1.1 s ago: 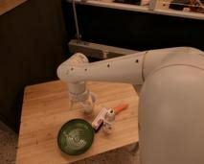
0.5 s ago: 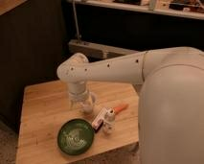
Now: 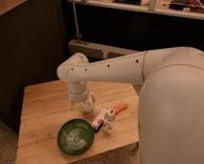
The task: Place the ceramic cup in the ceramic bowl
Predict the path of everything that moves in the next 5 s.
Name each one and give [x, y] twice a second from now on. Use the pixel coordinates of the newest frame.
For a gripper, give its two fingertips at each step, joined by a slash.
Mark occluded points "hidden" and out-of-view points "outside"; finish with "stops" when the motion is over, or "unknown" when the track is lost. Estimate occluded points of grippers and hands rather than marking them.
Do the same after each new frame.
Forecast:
robot's right gripper: [71, 108]/[91, 106] [71, 108]/[91, 106] [71, 108]/[91, 106] [71, 108]/[91, 106] [71, 107]/[91, 105] [69, 100]/[91, 99] [75, 90]/[96, 86] [88, 78]/[108, 76] [93, 85]/[112, 85] [96, 89]/[115, 90] [97, 93]/[114, 93]

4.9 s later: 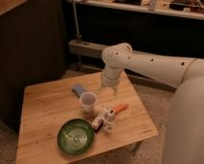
translucent white cup: [88, 102] [88, 102] [88, 102] [88, 102] [88, 102] [87, 102] [73, 102] [66, 110] [68, 119] [70, 124] [70, 127]
robot's right gripper: [96, 92]/[114, 93] [93, 96]/[110, 95] [90, 99]/[106, 97] [89, 101]/[105, 98] [89, 101]/[103, 99] [93, 101]/[96, 101] [82, 96]/[84, 95] [74, 107]/[76, 107] [77, 117]/[78, 117] [79, 123]/[82, 123] [71, 123]/[88, 123]

